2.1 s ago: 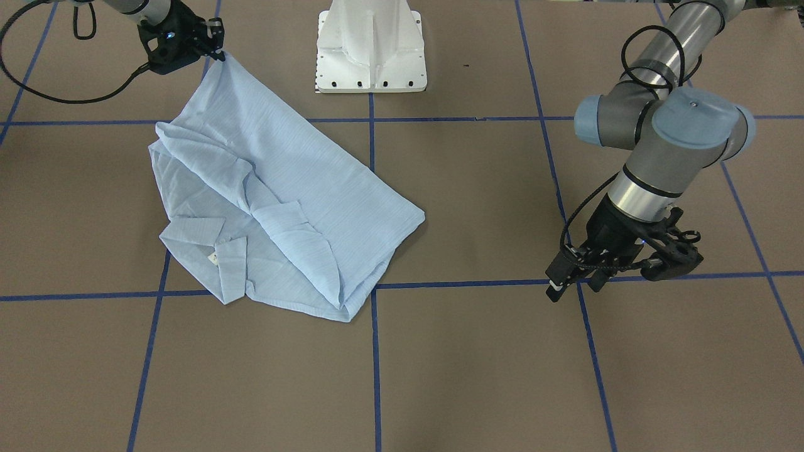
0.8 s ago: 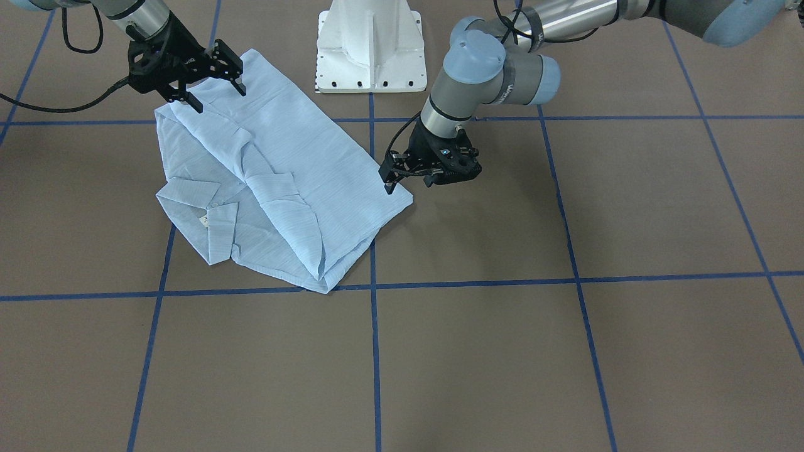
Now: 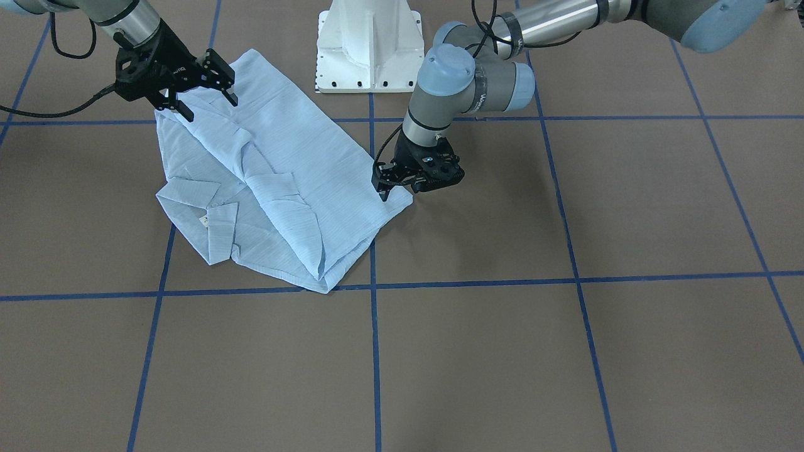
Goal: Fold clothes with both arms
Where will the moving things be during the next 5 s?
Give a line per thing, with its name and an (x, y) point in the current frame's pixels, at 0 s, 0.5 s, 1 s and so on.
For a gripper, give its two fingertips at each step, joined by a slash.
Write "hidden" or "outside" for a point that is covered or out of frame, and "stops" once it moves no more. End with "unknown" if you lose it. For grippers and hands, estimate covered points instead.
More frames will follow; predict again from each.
light blue shirt: (271, 180) (271, 180) (272, 181) (291, 200) (310, 222) (329, 250) (344, 274) stops
robot's left gripper: (412, 192)/(383, 199) (410, 192)/(383, 199) (393, 192)/(390, 192) (405, 211)/(405, 211) (420, 284)/(419, 284) (427, 354)/(427, 354) (444, 371)/(434, 374) (481, 348)/(441, 358) (519, 269)/(474, 274) (521, 233)/(477, 236) (516, 230)/(473, 232)
robot's right gripper: (236, 105)/(195, 119) (235, 105)/(194, 120) (232, 107)/(191, 121) (230, 118)/(189, 131) (233, 126)/(191, 138) (232, 132)/(190, 144) (239, 139)/(198, 152) (257, 158)/(215, 168) (316, 157)/(273, 164) (338, 153)/(298, 159) (339, 151)/(299, 157)

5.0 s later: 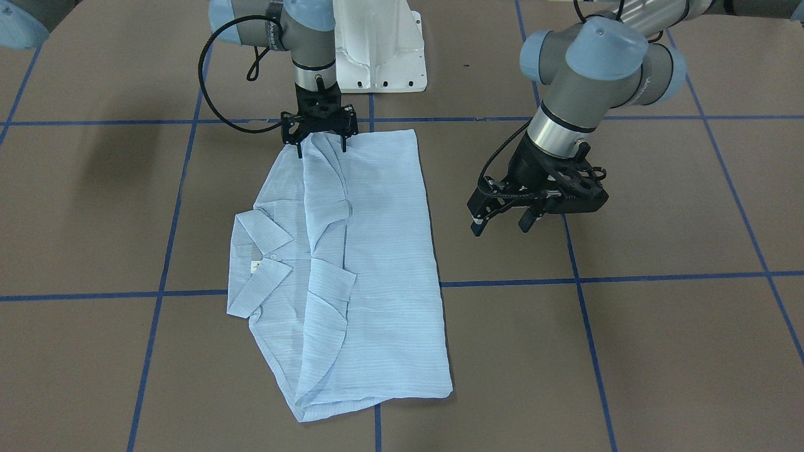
robot's left gripper: (516, 230)/(473, 232) (512, 229)/(469, 232) (499, 223)/(457, 226) (489, 218)/(446, 220) (489, 218)/(446, 220) (490, 220)/(447, 222) (490, 225)/(448, 227) (489, 226)/(447, 228) (484, 225)/(442, 226) (454, 191)/(413, 191) (419, 131)/(384, 134)
robot's right gripper: (339, 151)/(300, 157) (333, 155)/(293, 161) (310, 167)/(269, 173) (242, 159)/(199, 163) (262, 166)/(216, 173) (303, 202)/(258, 209) (310, 222)/(266, 229) (267, 240)/(220, 246) (211, 249)/(159, 258) (217, 212)/(165, 223) (241, 167)/(192, 173)

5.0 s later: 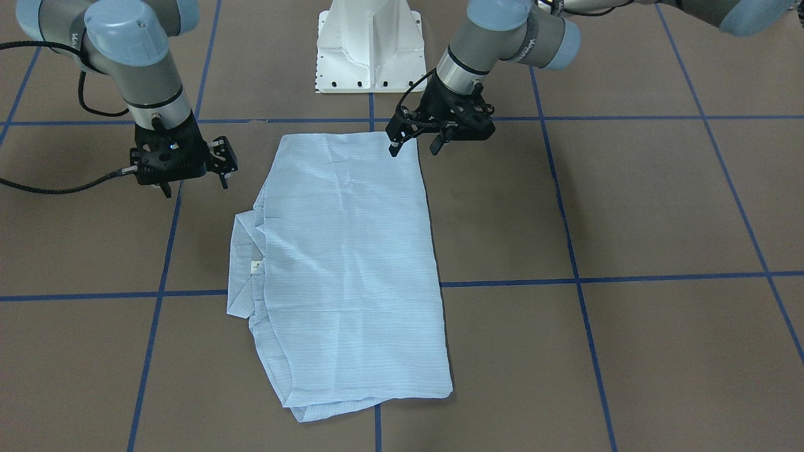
robot's left gripper: (420, 131)/(385, 135) (419, 124)/(387, 130) (419, 130)/(391, 136) (416, 134)/(395, 139) (415, 136)/(396, 141) (409, 136)/(395, 139) (406, 138)/(398, 139) stops
robot's right gripper: (240, 167)/(191, 174) (263, 151)/(217, 156) (271, 143)/(227, 147) (272, 142)/(228, 147) (272, 143)/(228, 147) (272, 143)/(227, 147) (272, 142)/(228, 146) (293, 134)/(250, 136) (326, 135)/(289, 127) (322, 148)/(290, 133) (319, 148)/(286, 131)

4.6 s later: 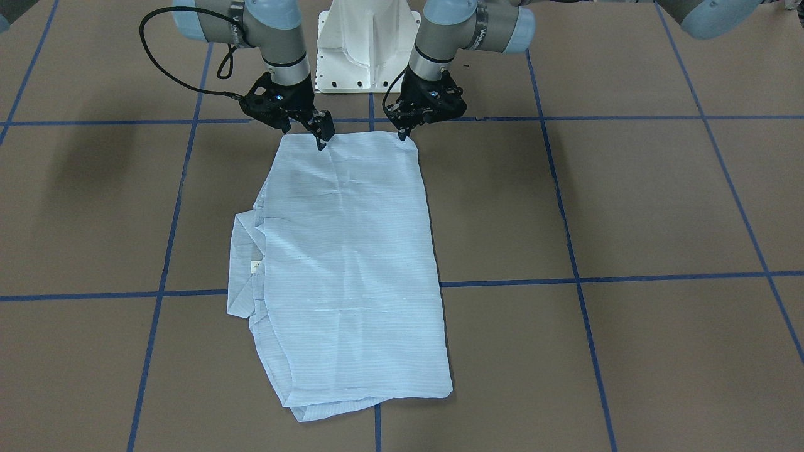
light blue shirt: (344, 274) (344, 274) (344, 274) (344, 274) (344, 274) (344, 272) (345, 265) (350, 238) (354, 226) (358, 214) (360, 216)
robot's left gripper: (401, 140)/(401, 140) (401, 140)/(401, 140) (402, 140)/(402, 140) (402, 141)/(402, 141) (402, 141)/(402, 141) (402, 140)/(402, 140) (402, 118)/(401, 118) (409, 68)/(408, 68) (419, 37)/(419, 37) (419, 87)/(419, 87) (422, 159)/(422, 159)
robot's right gripper: (321, 148)/(289, 133) (318, 148)/(286, 131) (318, 150)/(286, 133) (314, 150)/(290, 138) (305, 144)/(303, 143) (311, 141)/(311, 141) (315, 126)/(315, 126) (320, 79)/(319, 78) (320, 63)/(320, 63) (310, 107)/(310, 107) (311, 162)/(310, 162)

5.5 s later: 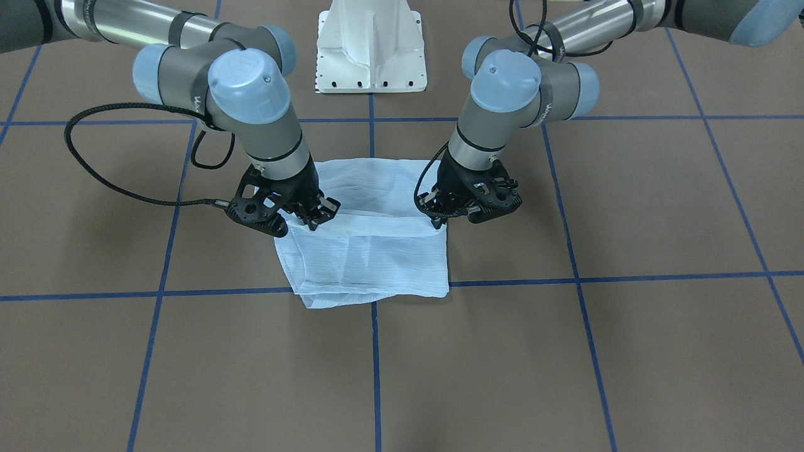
robot's left gripper: (436, 226)/(436, 226) (443, 244)/(443, 244) (439, 252)/(439, 252) (454, 255)/(438, 262) (494, 258)/(454, 272) (599, 243)/(550, 245) (763, 243)/(702, 236) outside outside outside outside
robot's right gripper: (313, 226)/(313, 225) (319, 266)/(318, 266) (323, 278)/(322, 278) (326, 288)/(312, 283) (319, 301)/(275, 288) (186, 314)/(130, 309) outside outside outside outside outside

